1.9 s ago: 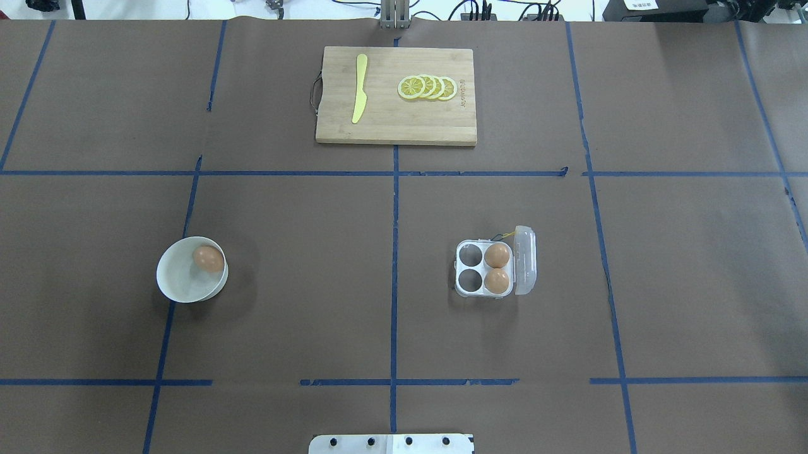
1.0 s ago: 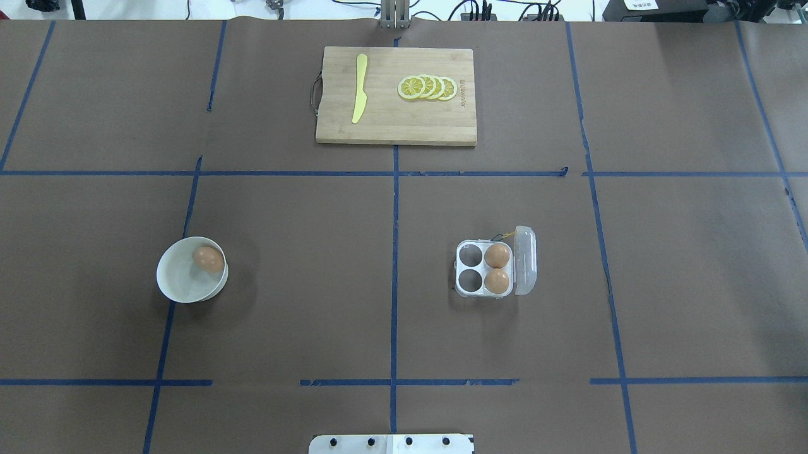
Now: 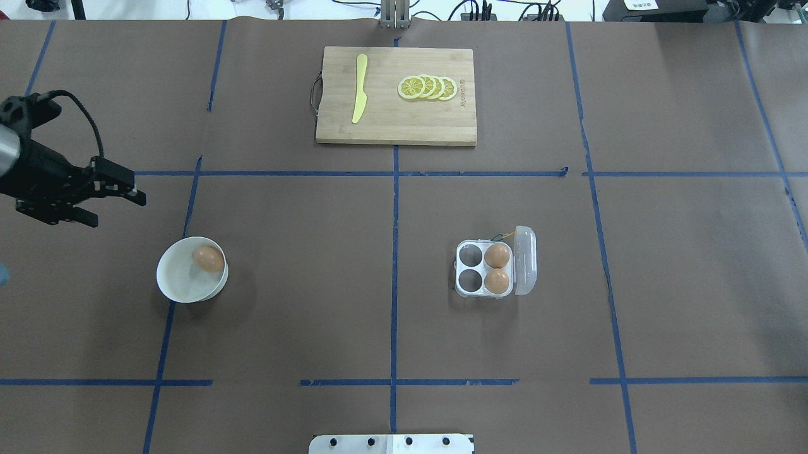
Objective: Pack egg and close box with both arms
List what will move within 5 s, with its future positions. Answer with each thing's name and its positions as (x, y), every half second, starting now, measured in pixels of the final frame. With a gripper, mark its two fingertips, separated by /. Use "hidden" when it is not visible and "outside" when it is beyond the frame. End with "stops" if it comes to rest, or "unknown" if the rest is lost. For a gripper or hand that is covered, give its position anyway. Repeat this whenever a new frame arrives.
brown egg: (208, 259) (208, 259) (208, 259) (207, 260) (201, 265) (196, 270) (197, 271) (194, 273) (196, 270) (248, 250) (357, 234)
robot's left gripper: (96, 221)/(141, 203) (150, 242)/(191, 213) (172, 261)/(207, 232) (179, 272)/(209, 247) (179, 279)/(208, 255) (181, 281)/(209, 258) (183, 281)/(208, 261) (185, 281)/(206, 264) (188, 276)/(208, 261) (236, 258)/(257, 242) (341, 236)/(362, 221)

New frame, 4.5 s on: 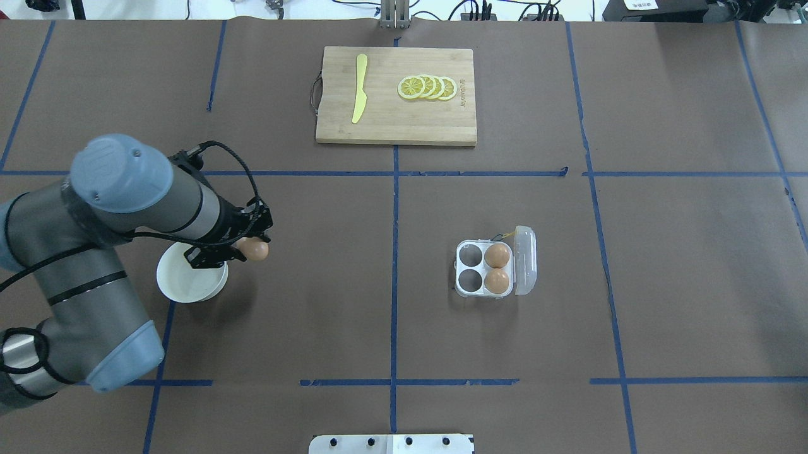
brown egg: (252, 248) (367, 232) (451, 247) (467, 251) (471, 249) (476, 246) (474, 251) stops
robot's left gripper: (244, 255)/(265, 239) (352, 236)/(373, 221) (439, 253)/(461, 239) (454, 254)/(476, 241) (458, 250)/(479, 237) (463, 249)/(485, 236) (459, 254)/(492, 235) (451, 245)/(488, 224) (382, 213)/(423, 194) (294, 153)/(335, 139) (235, 125)/(277, 116)
robot's right gripper: outside outside outside outside outside outside outside outside (726, 230)/(765, 233) (592, 249)/(632, 255) (459, 259)/(503, 270)

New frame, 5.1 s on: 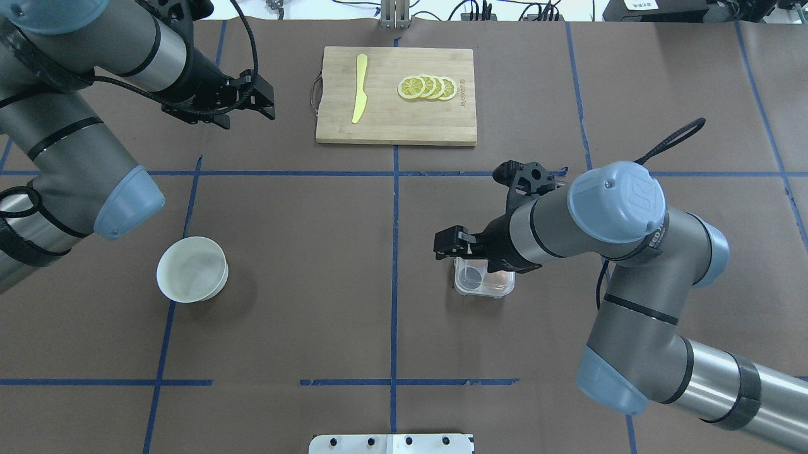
robot's left gripper: (231, 124)/(273, 116) (200, 118)/(242, 113) (110, 119)/(153, 123) outside/(22, 129) outside outside outside outside outside outside outside
robot's right gripper: (442, 255)/(489, 266) (453, 204)/(503, 223) (591, 139)/(638, 164) (770, 178)/outside outside outside outside outside outside outside outside

